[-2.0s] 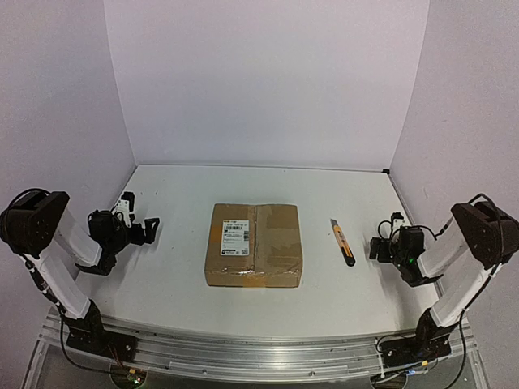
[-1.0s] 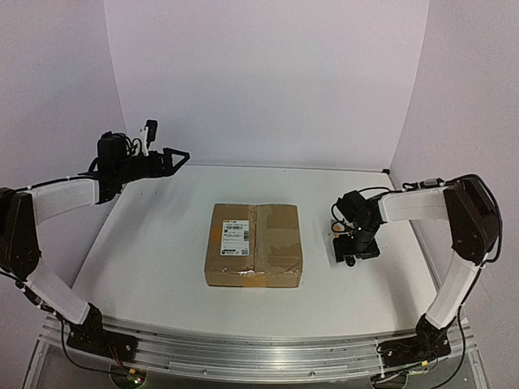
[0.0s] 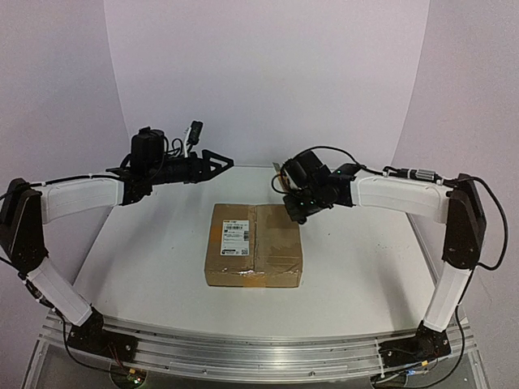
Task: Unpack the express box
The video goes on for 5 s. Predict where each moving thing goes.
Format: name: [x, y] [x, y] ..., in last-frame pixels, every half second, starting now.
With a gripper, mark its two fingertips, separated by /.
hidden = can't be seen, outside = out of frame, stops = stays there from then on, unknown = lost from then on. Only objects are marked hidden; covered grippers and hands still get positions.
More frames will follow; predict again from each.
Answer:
yellow and black utility knife: [289, 193] [242, 164] [240, 161] [236, 150] [233, 143] [232, 141] [234, 146] [261, 160] [242, 193] stops
robot's left gripper: [220, 167]/[231, 162] [236, 155]/[242, 151] [233, 151]/[233, 151] [226, 138]/[226, 137] [224, 134]/[224, 132] [223, 132]/[223, 131] [224, 137]/[223, 135] [197, 161]/[203, 172] [228, 173]/[221, 200] [227, 198]/[226, 200] [227, 197]/[226, 200]
robot's right gripper: [294, 208]/[300, 206] [245, 182]/[253, 179] [237, 185]/[254, 177] [243, 160]/[256, 174] [241, 141]/[244, 153] [240, 142]/[241, 151] [241, 151]/[242, 153] [264, 162]/[268, 162] [245, 196]/[248, 192] [241, 196]/[244, 193] [236, 202]/[248, 191]

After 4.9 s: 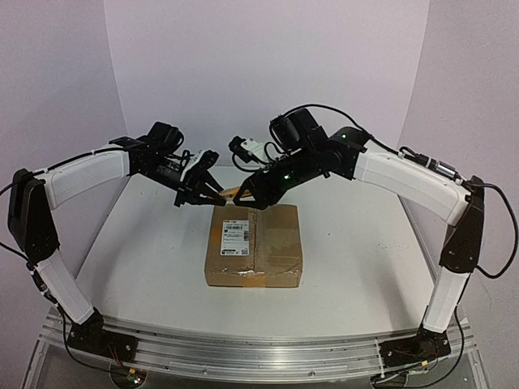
brown cardboard shipping box: [254, 246] [254, 246] [254, 246] [254, 246] [256, 247] [265, 263] [266, 264] [267, 264] stops
yellow and black utility knife: [241, 191] [240, 189] [258, 193] [295, 192] [297, 191] [291, 203] [274, 208] [273, 214] [269, 215] [268, 219] [267, 225]
robot's left gripper: [227, 198]/[226, 201] [227, 196]/[226, 199] [231, 187]/[223, 207] [220, 181]/[216, 210] [224, 200]/[209, 225] [222, 226]/[207, 247] [230, 226]/[208, 254] [235, 242]/[216, 263] stops
robot's right gripper: [236, 202]/[247, 191] [234, 195]/[241, 190] [237, 195]/[241, 192] [288, 198]/[294, 198] [289, 192]/[294, 192] [284, 205]/[289, 204] [267, 212]/[273, 210] [268, 220]/[273, 217] [264, 219]/[269, 217] [265, 221]/[270, 219] [267, 228]/[272, 225]

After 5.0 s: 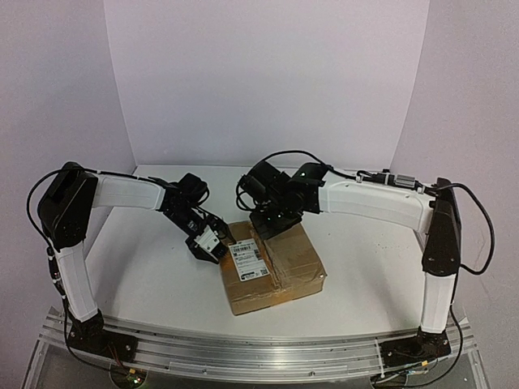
brown cardboard shipping box: [271, 264] [274, 264] [276, 265] [276, 265] [275, 266] [274, 267] [272, 270] [269, 271] [270, 262] [268, 260] [258, 256]
yellow and black utility knife: [267, 225] [269, 227] [272, 234] [275, 245] [278, 256] [283, 269] [290, 272] [293, 271] [295, 258] [289, 246] [281, 244]
robot's left gripper: [234, 243]/[218, 262] [234, 244]/[220, 260] [233, 245]/[222, 260] [233, 245]/[222, 259] [232, 246]/[222, 259] [232, 246]/[222, 259] [233, 246]/[222, 260] [229, 222]/[211, 242] [254, 245]/[227, 268] [249, 249]/[225, 272] [242, 249]/[212, 270]
robot's right gripper: [265, 227]/[271, 225] [267, 232]/[272, 229] [273, 241]/[278, 237] [275, 251]/[281, 248] [281, 265]/[287, 261] [284, 277]/[290, 273] [289, 283]/[295, 280] [290, 279]/[295, 276] [294, 264]/[299, 261] [287, 251]/[293, 250] [278, 248]/[285, 248]

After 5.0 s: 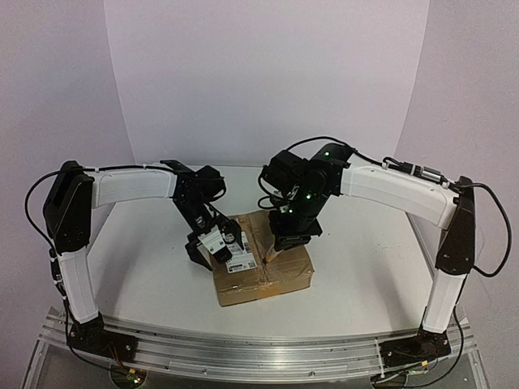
brown cardboard shipping box: [258, 256] [260, 255] [268, 252] [274, 253] [279, 253] [278, 252] [278, 251] [278, 251] [278, 251] [277, 248] [277, 246]
yellow and black utility knife: [281, 244] [281, 242] [285, 242] [292, 247] [301, 247] [297, 244] [295, 242] [293, 250] [297, 259] [303, 275] [308, 290]
robot's left gripper: [242, 249]/[212, 270] [236, 259]/[207, 280] [242, 258]/[227, 275] [246, 259]/[232, 275] [247, 257]/[234, 273] [246, 257]/[234, 272] [246, 257]/[234, 271] [246, 257]/[234, 271] [245, 257]/[235, 271] stops
robot's right gripper: [278, 248]/[285, 248] [278, 246]/[284, 245] [282, 253]/[288, 252] [290, 262]/[296, 261] [298, 248]/[305, 248] [294, 254]/[301, 253] [292, 248]/[298, 247] [292, 254]/[298, 252] [294, 265]/[301, 262] [297, 275]/[303, 273] [307, 300]/[314, 297]

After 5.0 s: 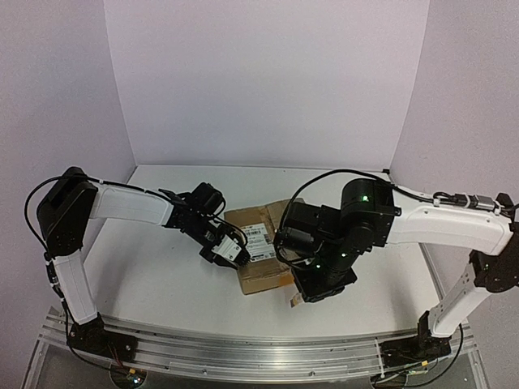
brown cardboard shipping box: [277, 246] [271, 240] [257, 243] [246, 240] [235, 234] [233, 231] [234, 228] stops
yellow and black utility knife: [308, 290] [341, 258] [337, 245] [323, 237] [308, 218] [307, 218] [310, 220] [311, 223] [308, 226] [309, 222] [308, 220]
robot's left gripper: [245, 255]/[236, 268] [243, 252]/[238, 265] [238, 255]/[233, 275] [226, 199]/[227, 218] [246, 204]/[241, 230] [246, 197]/[239, 223] [242, 212]/[242, 212] stops
robot's right gripper: [306, 297]/[313, 295] [336, 265]/[342, 266] [332, 247]/[336, 250] [319, 240]/[323, 243] [301, 219]/[305, 221] [299, 219]/[304, 222] [303, 222]/[307, 224] [309, 226]/[312, 229] [303, 223]/[306, 227] [304, 222]/[307, 226] [303, 218]/[305, 222]

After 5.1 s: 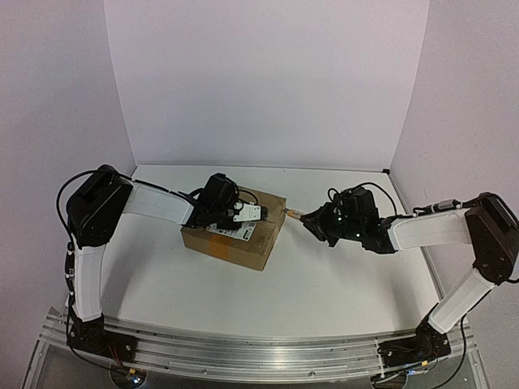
yellow and black utility knife: [307, 220] [309, 219] [308, 220] [309, 218] [309, 221] [309, 226] [310, 232] stops
robot's right gripper: [302, 219]/[305, 223] [304, 217]/[306, 221] [304, 219]/[307, 222] [304, 220]/[306, 224] [305, 216]/[306, 220] [308, 229]/[309, 233] [308, 234]/[309, 238] [306, 233]/[306, 237] stops

